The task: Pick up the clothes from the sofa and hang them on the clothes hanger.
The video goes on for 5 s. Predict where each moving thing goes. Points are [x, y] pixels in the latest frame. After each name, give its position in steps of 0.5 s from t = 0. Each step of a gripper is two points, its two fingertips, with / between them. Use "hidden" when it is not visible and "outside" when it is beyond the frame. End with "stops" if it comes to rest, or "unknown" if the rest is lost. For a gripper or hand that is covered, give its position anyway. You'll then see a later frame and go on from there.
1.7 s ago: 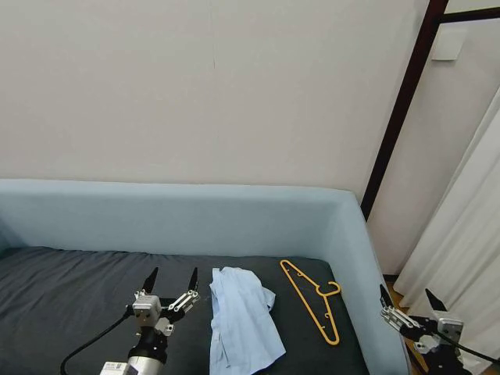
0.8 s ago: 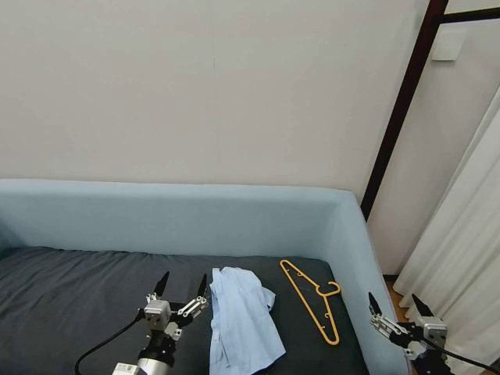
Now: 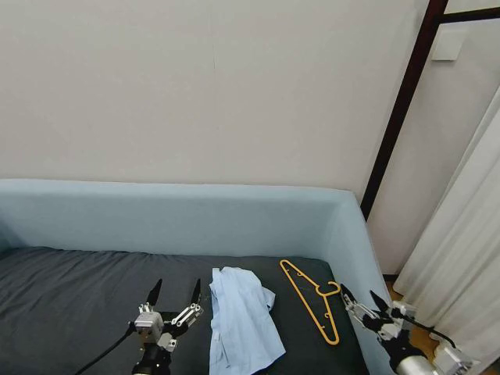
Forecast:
light blue shirt: [242, 324] [242, 324] [242, 324] [242, 324] [242, 324] [243, 321] [243, 301] [242, 256] [245, 225] [249, 288] [264, 311]
robot's left gripper: [163, 279]/[198, 280] [129, 304]/[165, 300] [112, 315]/[151, 312] [104, 314]/[145, 311] [94, 313]/[135, 308] [97, 314]/[137, 310] [102, 309]/[142, 305] [102, 301]/[142, 300] [108, 297]/[147, 296] [111, 296]/[149, 295] [92, 297]/[131, 295]
robot's right gripper: [384, 296]/[354, 291] [292, 285]/[275, 278] [269, 277]/[249, 277] [265, 280]/[247, 282] [258, 284]/[250, 284] [259, 281]/[259, 281] [257, 223]/[257, 223] [250, 146]/[250, 146] [245, 69]/[244, 69] [271, 275]/[271, 275] [306, 334]/[306, 334]

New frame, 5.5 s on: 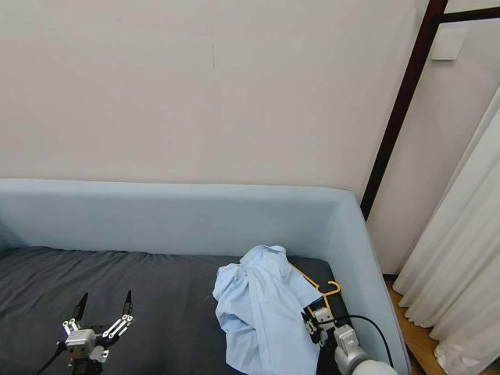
light blue shirt: [267, 312] [267, 312] [267, 312] [267, 312] [267, 312] [267, 312] [266, 285] [263, 241] [261, 196] [264, 230] [268, 284]
robot's left gripper: [87, 296]/[127, 293] [80, 301]/[121, 297] [71, 306]/[114, 301] [74, 307]/[116, 302] [77, 307]/[119, 302] [80, 305]/[121, 300] [90, 299]/[130, 296] [99, 293]/[138, 289] [91, 293]/[130, 289] [101, 290]/[138, 287] [108, 288]/[144, 285]
robot's right gripper: [311, 308]/[303, 312] [274, 278]/[255, 288] [267, 273]/[247, 285] [271, 277]/[253, 290] [263, 280]/[256, 285] [262, 276]/[262, 276] [262, 247]/[262, 247] [265, 165]/[265, 165] [262, 33]/[262, 33] [303, 240]/[303, 240] [305, 319]/[305, 319]

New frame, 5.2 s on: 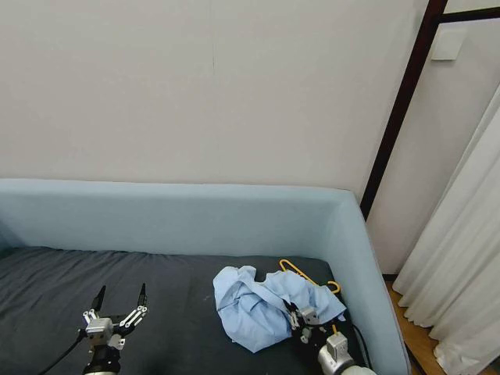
robot's right gripper: [285, 301]/[285, 301] [256, 278]/[256, 278] [301, 322]/[300, 323] [318, 336]/[303, 344] [291, 310]/[270, 330] [291, 314]/[271, 331] [306, 303]/[284, 315] [308, 302]/[287, 315] [306, 301]/[297, 307] [299, 288]/[299, 288] [308, 294]/[300, 300]

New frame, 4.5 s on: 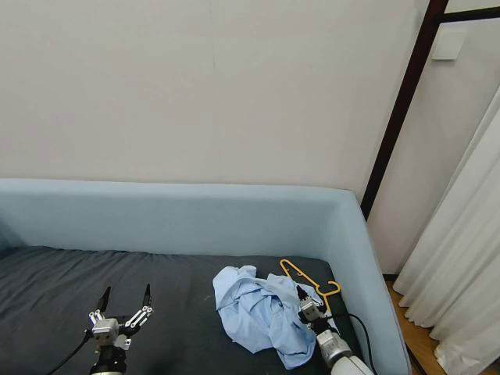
light blue shirt: [270, 312] [270, 312] [270, 312] [270, 312] [270, 308] [269, 302] [267, 298] [264, 295] [261, 292] stops
robot's left gripper: [110, 289]/[146, 286] [112, 289]/[147, 286] [112, 291]/[147, 288] [108, 290]/[145, 287] [132, 285]/[166, 284] [182, 292]/[209, 303] [198, 292]/[222, 304] [211, 290]/[233, 299] [215, 291]/[228, 296] [217, 297]/[217, 297] [213, 299]/[213, 299]
robot's right gripper: [299, 288]/[299, 288] [308, 294]/[300, 300] [317, 303]/[305, 312] [305, 308]/[305, 308] [294, 269]/[294, 269] [272, 250]/[272, 250] [260, 225]/[260, 225] [249, 226]/[249, 226] [244, 228]/[244, 228] [249, 230]/[249, 230] [260, 226]/[260, 226]

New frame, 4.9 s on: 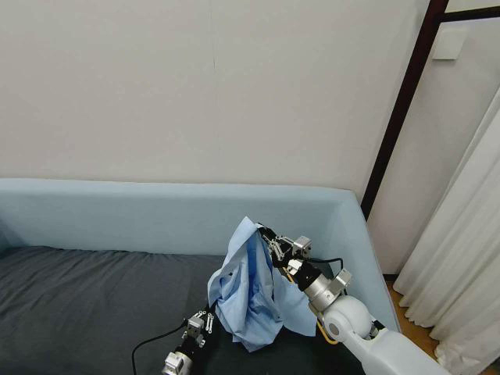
light blue shirt: [259, 291] [255, 290] [261, 292] [262, 292] [262, 292] [262, 292] [262, 292] [254, 281] [240, 262] [213, 222] [215, 259]
robot's left gripper: [215, 299]/[215, 299] [206, 303]/[206, 303] [204, 304]/[215, 309] [208, 312]/[208, 312] [205, 311]/[213, 314] [210, 307]/[228, 316] [216, 310]/[221, 313] [218, 306]/[218, 306] [155, 204]/[155, 204] [102, 120]/[102, 120] [121, 178]/[121, 178]
robot's right gripper: [259, 226]/[259, 226] [267, 227]/[267, 227] [270, 228]/[270, 228] [275, 223]/[275, 223] [274, 222]/[274, 222] [272, 222]/[272, 222] [271, 222]/[271, 222] [275, 221]/[275, 221] [296, 194]/[296, 194] [327, 127]/[327, 127] [320, 181]/[320, 181]

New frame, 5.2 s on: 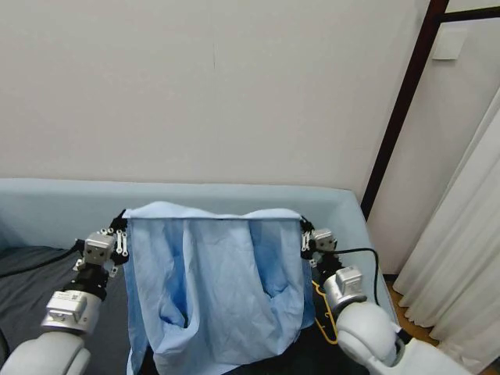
light blue shirt: [217, 291] [214, 319] [212, 322] [209, 325] [209, 325] [209, 324] stops
yellow clothes hanger: [314, 299] [314, 299] [314, 299] [314, 299] [314, 299] [314, 299] [313, 300] [311, 296] [305, 270] [280, 244] [254, 250]
robot's left gripper: [123, 214]/[123, 214] [148, 243]/[149, 243] [137, 246]/[137, 246] [141, 243]/[141, 243] [144, 242]/[145, 242] [143, 240]/[143, 240] [143, 238]/[143, 238] [141, 238]/[142, 238] [154, 236]/[154, 236] [148, 232]/[148, 232] [143, 230]/[143, 230]
robot's right gripper: [302, 220]/[302, 220] [266, 246]/[266, 246] [304, 287]/[293, 287] [332, 305]/[308, 303] [342, 306]/[319, 304] [349, 322]/[325, 322] [345, 325]/[331, 325] [334, 326]/[332, 326] [333, 299]/[331, 299] [320, 265]/[318, 266] [294, 295]/[293, 297]

